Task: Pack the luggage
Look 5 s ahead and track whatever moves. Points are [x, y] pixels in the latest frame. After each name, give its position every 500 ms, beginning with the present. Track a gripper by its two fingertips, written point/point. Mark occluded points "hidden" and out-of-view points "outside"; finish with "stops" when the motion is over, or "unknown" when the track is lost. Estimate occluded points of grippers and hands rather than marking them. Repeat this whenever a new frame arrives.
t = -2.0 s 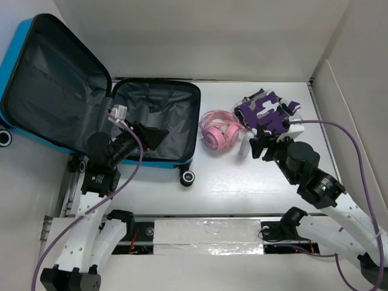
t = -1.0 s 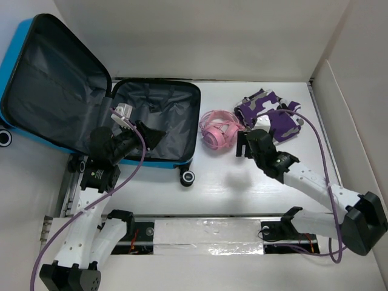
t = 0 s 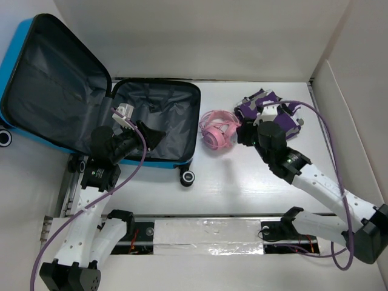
white bottle: [239, 133] [181, 121] [160, 142] [162, 134] [162, 132] [156, 143] [151, 145] stops
pink headphones: [220, 129] [220, 129] [220, 129] [220, 129] [220, 129] [220, 130] [218, 130] [215, 128] [202, 106] [161, 114] [150, 128]
robot's left gripper: [158, 131]/[165, 132] [153, 129]/[161, 130] [152, 128]/[159, 129] [150, 128]/[158, 129] [151, 128]/[158, 129] [151, 128]/[159, 129] [152, 128]/[160, 130] [152, 128]/[160, 130] [152, 128]/[160, 130] stops
robot's right gripper: [238, 127]/[249, 127] [179, 115]/[188, 111] [154, 137]/[162, 132] [153, 122]/[167, 116] [207, 95]/[207, 95] [229, 124]/[247, 126] [224, 128]/[241, 132] [232, 133]/[237, 134] [231, 107]/[237, 108] [173, 104]/[178, 102] [161, 108]/[178, 102]

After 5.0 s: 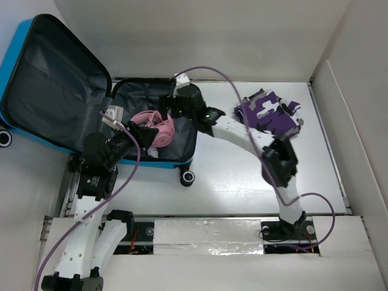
folded purple camouflage garment: [268, 118] [268, 118] [268, 118] [267, 116] [264, 113] [273, 127] [272, 128] [268, 129] stops
robot's left gripper: [149, 127]/[157, 128] [149, 127]/[157, 128] [150, 128]/[158, 129] [150, 127]/[158, 129] [149, 127]/[157, 128] [153, 128]/[160, 129] [153, 128]/[160, 129] [160, 123]/[167, 125] [241, 106]/[260, 115] [230, 109]/[247, 116] [243, 117]/[252, 121]
robot's right gripper: [161, 108]/[178, 102] [282, 109]/[290, 115] [281, 134]/[288, 148] [277, 128]/[280, 137] [275, 131]/[275, 131] [285, 139]/[290, 153] [281, 140]/[285, 149] [276, 143]/[276, 143] [275, 143]/[281, 151] [276, 134]/[288, 145] [271, 135]/[283, 144]

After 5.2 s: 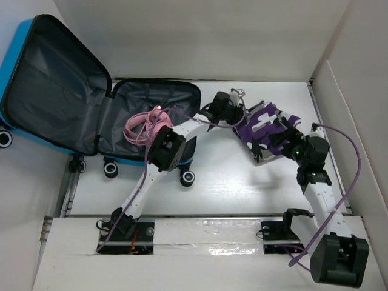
folded purple camouflage garment: [267, 131] [251, 139] [250, 139] [252, 143] [257, 151] [253, 149] [217, 116] [168, 84] [143, 96] [143, 103] [142, 106]
robot's left gripper: [243, 122]/[246, 123] [223, 133]/[239, 136] [226, 114]/[244, 118] [229, 125]/[244, 130] [242, 137]/[245, 138] [240, 132]/[243, 133] [212, 101]/[215, 101] [141, 76]/[144, 74] [124, 111]/[130, 106] [99, 110]/[101, 108] [56, 154]/[66, 138]
robot's right gripper: [269, 135]/[282, 143] [263, 133]/[277, 139] [262, 134]/[276, 139] [262, 133]/[277, 138] [267, 128]/[282, 133] [274, 120]/[290, 126] [277, 118]/[292, 125] [274, 119]/[289, 125] [268, 121]/[284, 125] [257, 126]/[257, 126] [237, 129]/[237, 129]

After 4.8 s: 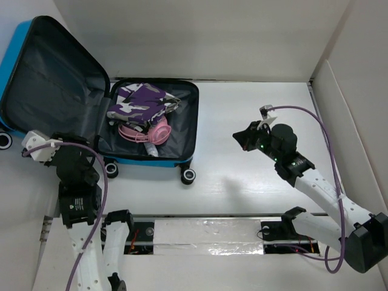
blue fish-print suitcase: [96, 103] [96, 103] [96, 103] [103, 98] [131, 110] [148, 117] [148, 117] [149, 117] [165, 117] [198, 125] [202, 126]
robot's left gripper: [65, 140]/[72, 131] [45, 146]/[54, 131] [38, 143]/[44, 134] [63, 118]/[66, 116] [158, 121]/[180, 131] [162, 104]/[171, 107] [92, 91]/[96, 88] [86, 119]/[89, 116] [111, 129]/[113, 127] [164, 160]/[168, 159] [142, 124]/[153, 116]
robot's right gripper: [235, 133]/[235, 133] [242, 127]/[242, 127] [241, 129]/[242, 129] [239, 131]/[240, 130] [236, 133]/[238, 132] [238, 132]/[238, 132] [226, 130]/[226, 130] [215, 130]/[215, 130] [213, 127]/[213, 127] [251, 101]/[256, 102] [272, 88]/[274, 89]

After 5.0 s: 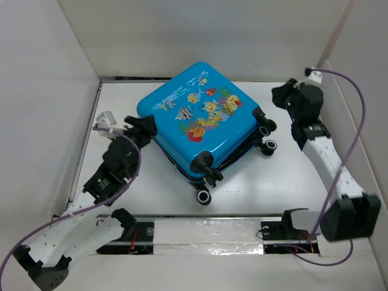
robot's left gripper: [142, 124]/[153, 116] [131, 76]/[139, 69] [149, 101]/[156, 95] [143, 132]/[149, 125] [159, 160]/[166, 156] [155, 154]/[160, 151] [123, 100]/[131, 90] [144, 104]/[152, 96] [144, 122]/[151, 115] [122, 115]/[130, 103] [181, 122]/[182, 123]
robot's right gripper: [272, 89]/[274, 89] [267, 143]/[267, 143] [253, 145]/[254, 145] [251, 126]/[252, 127] [220, 76]/[234, 77] [271, 117]/[271, 117] [266, 141]/[266, 141] [261, 135]/[261, 135] [255, 121]/[255, 121] [258, 111]/[269, 117] [257, 151]/[257, 151]

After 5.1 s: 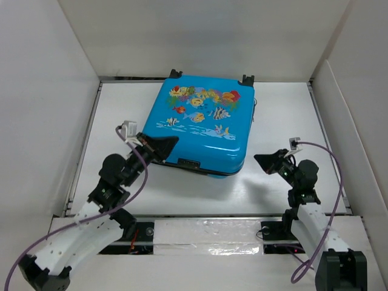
blue fish-print suitcase: [198, 124] [198, 124] [198, 124] [198, 124] [196, 124] [198, 122] [200, 120] [201, 118] [201, 118] [203, 119] [205, 119]
robot's left gripper: [176, 135]/[178, 136] [171, 178]/[174, 177] [174, 176]/[182, 173] [177, 171]/[184, 169] [183, 173]/[190, 171] [193, 170]/[200, 169] [196, 167]/[204, 165] [168, 151]/[180, 147] [117, 113]/[125, 101] [140, 112]/[149, 101] [148, 115]/[157, 106]
robot's right gripper: [254, 155]/[255, 155] [243, 163]/[245, 162] [237, 159]/[243, 157] [235, 159]/[237, 158] [233, 160]/[233, 160] [230, 175]/[230, 175] [214, 180]/[214, 180] [203, 175]/[203, 175] [202, 175]/[202, 175] [188, 170]/[188, 170] [167, 165]/[167, 165]

